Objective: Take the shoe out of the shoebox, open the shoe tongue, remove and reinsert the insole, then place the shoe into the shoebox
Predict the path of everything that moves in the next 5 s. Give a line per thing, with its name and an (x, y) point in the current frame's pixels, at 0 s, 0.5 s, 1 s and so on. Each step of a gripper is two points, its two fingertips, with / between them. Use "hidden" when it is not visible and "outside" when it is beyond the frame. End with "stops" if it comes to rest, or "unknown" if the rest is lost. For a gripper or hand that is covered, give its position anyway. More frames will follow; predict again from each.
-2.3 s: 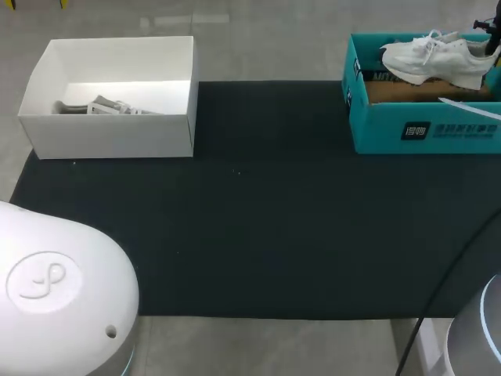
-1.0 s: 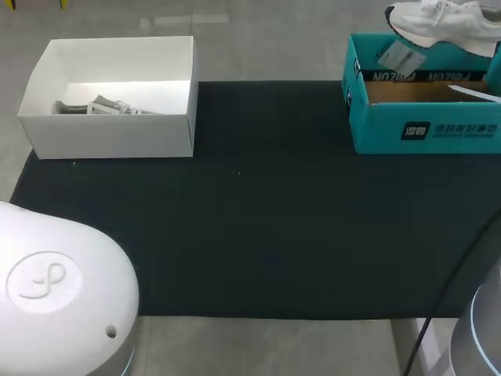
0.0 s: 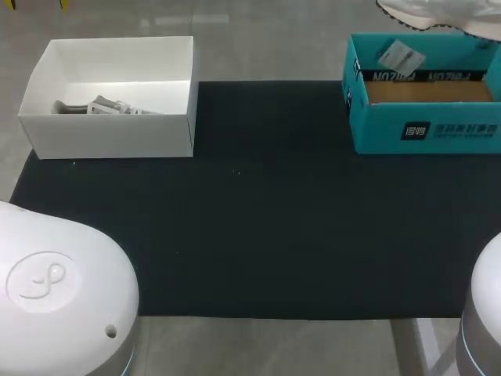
white sneaker: (448, 3) (429, 31) (417, 51) (406, 70) (396, 89) (376, 105) (356, 125) (333, 130) (310, 135) (293, 153) (292, 182)
robot's right gripper: outside (499, 36)/outside (492, 49)/(498, 50) (490, 63)/(496, 64) (469, 83)/(476, 84) (452, 106)/(458, 107) (435, 125)/(441, 126) (413, 131)/(420, 132) (391, 126)/(397, 127) (370, 148)/(376, 149) (365, 174)/(370, 175)

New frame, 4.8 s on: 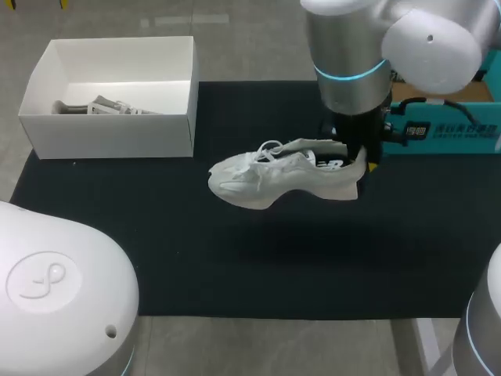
white sneaker: (287, 174) (299, 193) (287, 209) (290, 214) (292, 217) (295, 220) stops
robot's right gripper: (363, 167)/(368, 168) (370, 186)/(375, 187) (357, 200)/(362, 201) (356, 207)/(361, 208) (359, 213)/(364, 214) (363, 222)/(368, 223) (347, 204)/(372, 211) (333, 179)/(376, 195) (346, 181)/(390, 183) (352, 189)/(383, 180) (369, 177)/(381, 158)

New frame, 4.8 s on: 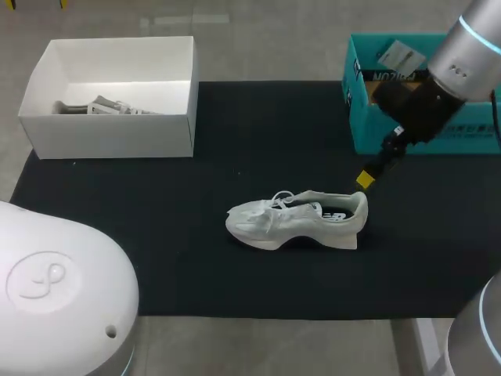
robot's left gripper: (60, 7)/(15, 7) (60, 7)/(15, 7) (60, 7)/(15, 7) (60, 7)/(15, 7) (60, 7)/(15, 7) (60, 7)/(15, 7) (60, 7)/(15, 7) (60, 7)/(15, 7) (60, 7)/(15, 7) (63, 8)/(19, 16) (68, 9)/(35, 28)
robot's right gripper: (362, 187)/(381, 172) (371, 175)/(374, 148) (375, 181)/(369, 146) (384, 202)/(384, 170) (377, 225)/(377, 193) (360, 232)/(359, 201) (347, 241)/(345, 210) (341, 240)/(340, 212) stops

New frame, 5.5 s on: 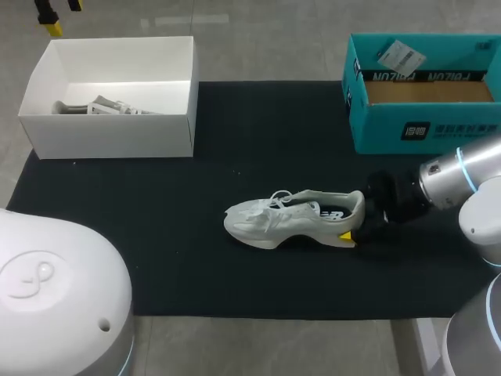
robot's left gripper: (76, 13)/(61, 35) (115, 37)/(122, 61) (114, 42)/(133, 72) (117, 62)/(146, 88) (134, 91)/(177, 103) (193, 127)/(234, 138) (228, 146)/(268, 160) (240, 151)/(282, 160) (259, 182)/(301, 190) (283, 189)/(322, 198) (285, 194)/(322, 207)

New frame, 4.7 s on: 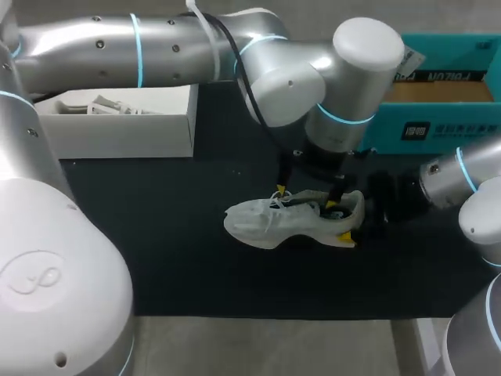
robot's left gripper: (286, 192)/(324, 203) (274, 194)/(310, 207) (265, 188)/(297, 195) (290, 200)/(294, 200) (276, 182)/(276, 182) (242, 196)/(242, 196) (229, 213)/(230, 213) (232, 202)/(256, 203) (244, 158)/(287, 165) (246, 149)/(280, 168) (259, 142)/(276, 174)

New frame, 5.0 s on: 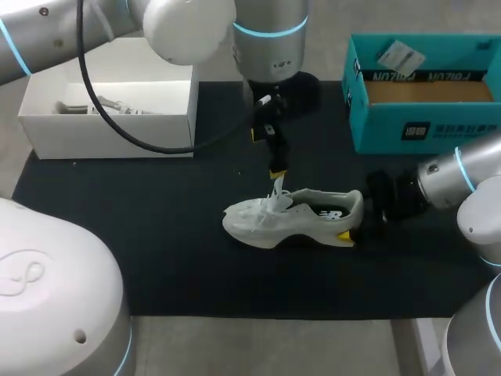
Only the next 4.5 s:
robot's left gripper: (259, 142)/(276, 174) (291, 158)/(295, 177) (290, 167)/(290, 167) (316, 189)/(316, 189) (315, 203)/(315, 203) (323, 206)/(323, 206) (321, 219)/(321, 219) (311, 228)/(311, 228) (315, 227)/(314, 230) (314, 224)/(311, 236)

